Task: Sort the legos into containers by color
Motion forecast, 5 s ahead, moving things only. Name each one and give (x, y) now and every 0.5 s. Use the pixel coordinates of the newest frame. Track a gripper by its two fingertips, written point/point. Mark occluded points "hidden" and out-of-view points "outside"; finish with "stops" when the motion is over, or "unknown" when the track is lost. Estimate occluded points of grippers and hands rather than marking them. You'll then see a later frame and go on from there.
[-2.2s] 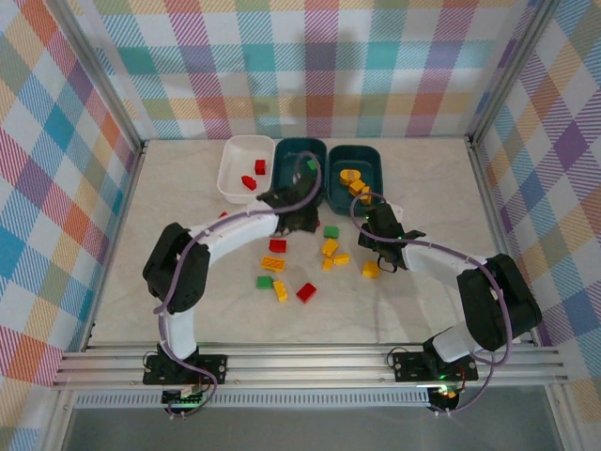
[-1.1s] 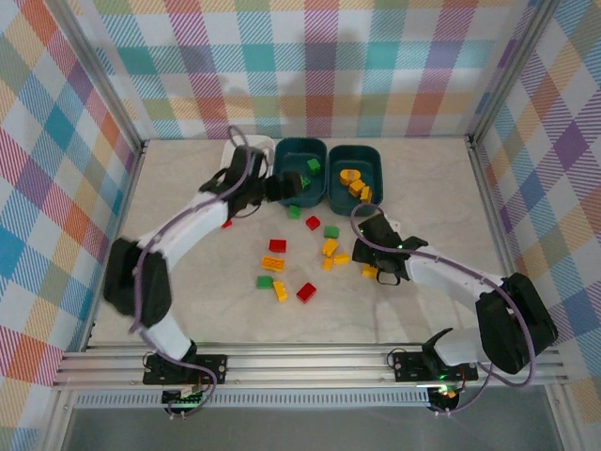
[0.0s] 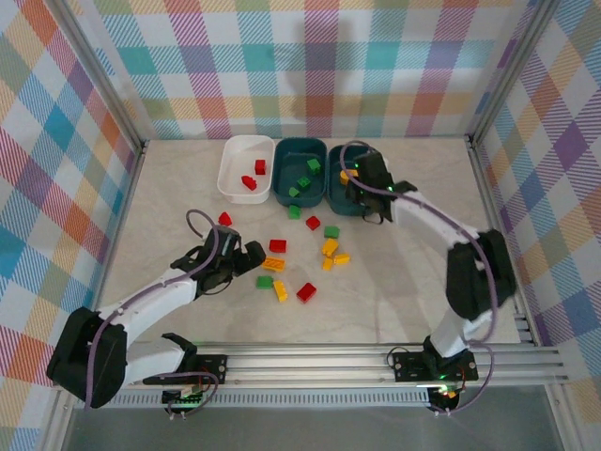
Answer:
red lego brick: (277, 245) (277, 245) (277, 245) (277, 245) (272, 229) (261, 190) (258, 181) stops
robot's left gripper: (230, 268)/(258, 254) (223, 273)/(252, 260) (254, 246)/(284, 241) (269, 244)/(288, 245) (271, 228)/(284, 229) (246, 160)/(258, 156) (241, 169)/(269, 161) (229, 255)/(260, 247) (218, 259)/(249, 247) stops
robot's right gripper: (355, 188)/(368, 191) (356, 175)/(378, 181) (361, 231)/(385, 236) (365, 232)/(388, 239) (364, 234)/(387, 241) (364, 231)/(387, 239) (364, 228)/(388, 236) (346, 235)/(371, 240) (321, 244)/(344, 241) (319, 247)/(335, 244) (320, 242)/(334, 240)

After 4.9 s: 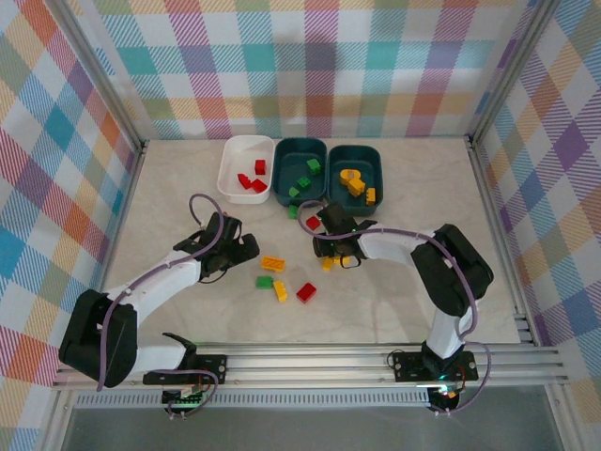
rounded red lego brick: (224, 220) (224, 220) (224, 220) (224, 220) (224, 220) (225, 222) (231, 206) (246, 163) (262, 152) stops
robot's left gripper: (219, 259)/(249, 247) (219, 259)/(250, 247) (216, 260)/(247, 248) (213, 244)/(243, 231) (213, 224)/(235, 210) (219, 221)/(230, 215) (220, 222)/(230, 216) (233, 169)/(243, 162) (243, 172)/(259, 163) (226, 247)/(250, 230) (220, 253)/(244, 236)
robot's right gripper: (320, 246)/(334, 243) (345, 183)/(360, 184) (356, 169)/(373, 172) (356, 185)/(378, 190) (354, 237)/(376, 240) (348, 235)/(369, 239) (347, 234)/(367, 238) (347, 236)/(368, 240) (348, 232)/(369, 236) (330, 256)/(351, 256) (341, 252)/(354, 252)

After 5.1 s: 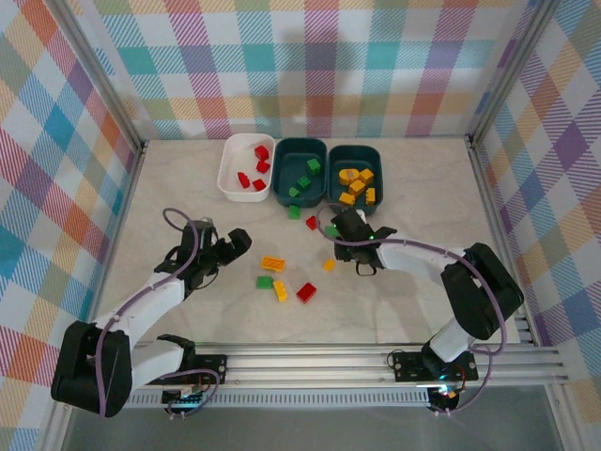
large yellow lego brick: (272, 264) (272, 264) (272, 264) (272, 264) hidden hidden (336, 201) (342, 188) (348, 175) stops
robot's left gripper: (221, 256)/(245, 239) (229, 269)/(254, 252) (223, 269)/(248, 253) (198, 279)/(221, 256) (195, 287)/(216, 262) (196, 286)/(216, 261) (211, 281)/(231, 261) (242, 278)/(263, 270) (252, 278)/(271, 274) (259, 281)/(282, 279) (258, 281)/(278, 280)
robot's right gripper: (342, 247)/(355, 246) (362, 170)/(375, 173) (352, 174)/(374, 178) (272, 248)/(295, 240) (268, 267)/(288, 253) (275, 259)/(287, 252) (307, 212)/(318, 209) (355, 170)/(376, 174) (354, 195)/(377, 200) (351, 220)/(374, 224) (350, 222)/(373, 226)

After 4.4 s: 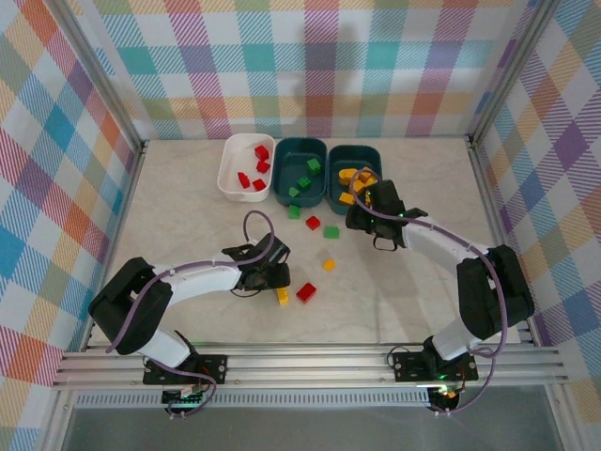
robot's left gripper: (259, 280)/(282, 278) (258, 281)/(279, 280) (260, 280)/(273, 280) (274, 212)/(286, 211) (295, 175)/(307, 174) (285, 174)/(309, 171) (230, 245)/(256, 236) (215, 270)/(242, 258) (220, 284)/(245, 271) (230, 292)/(255, 279) (253, 298)/(277, 287)
robot's right gripper: (353, 218)/(375, 222) (351, 222)/(373, 226) (349, 222)/(371, 226) (352, 228)/(374, 233) (348, 227)/(370, 231) (325, 234)/(348, 234) (328, 234)/(342, 234) (324, 231)/(337, 230) (297, 182)/(311, 181) (294, 164)/(314, 163) (314, 196)/(337, 194)

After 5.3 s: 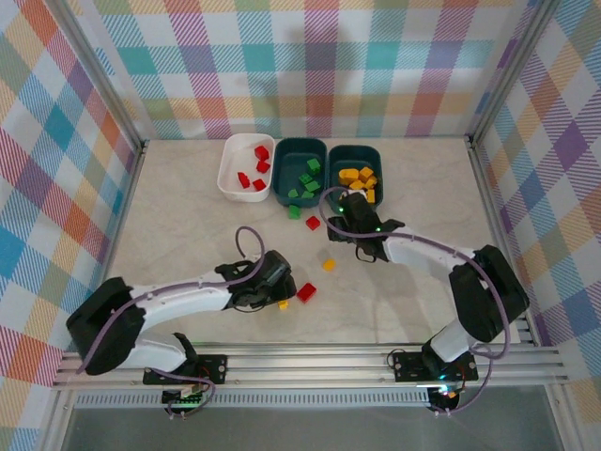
long yellow lego brick: (281, 298) (276, 300) hidden (356, 188) (348, 198) (348, 198) (348, 198) (348, 198) (348, 198) hidden (348, 198)
small yellow lego brick: (329, 264) (329, 264) (329, 264) (329, 264) (329, 264) (329, 264) hidden hidden hidden hidden (353, 186)
robot's left gripper: (267, 295)/(289, 288) (276, 290)/(283, 289) (313, 214)/(320, 212) (346, 185)/(352, 185) (339, 175)/(362, 174) (244, 230)/(270, 221) (232, 269)/(256, 257) (231, 268)/(255, 256) (232, 270)/(256, 259) (261, 267)/(286, 264) (288, 279)/(312, 286)
robot's right gripper: (334, 225)/(357, 223) (349, 219)/(373, 222) (385, 227)/(404, 239) (383, 227)/(402, 240) (375, 224)/(395, 236) (327, 255)/(350, 259) (315, 260)/(331, 265) (320, 257)/(330, 257) (319, 249)/(328, 249) (347, 190)/(355, 192) (355, 170)/(371, 175)

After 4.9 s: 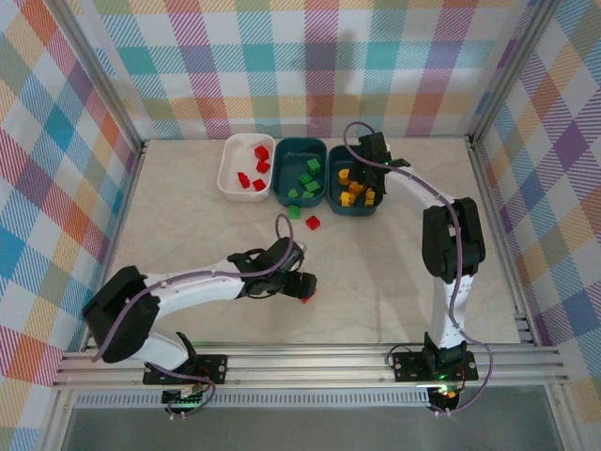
red lego brick: (306, 292) (300, 295) (296, 298) (296, 298) (294, 293) (285, 266) (268, 214) (254, 173) stops
robot's left gripper: (286, 278)/(310, 285) (296, 285)/(314, 292) (294, 283)/(315, 291) (285, 285)/(306, 288) (287, 291)/(298, 292) (277, 227)/(283, 226) (250, 170)/(256, 168) (241, 162)/(263, 152) (221, 221)/(243, 207) (208, 250)/(231, 234) (209, 291)/(229, 269)
robot's right gripper: (356, 172)/(371, 176) (359, 205)/(377, 210) (361, 214)/(380, 219) (359, 218)/(377, 224) (357, 218)/(375, 223) (357, 219)/(374, 224) (353, 224)/(371, 228) (313, 229)/(334, 228) (307, 229)/(325, 222) (309, 223)/(317, 220) (277, 192)/(286, 190)

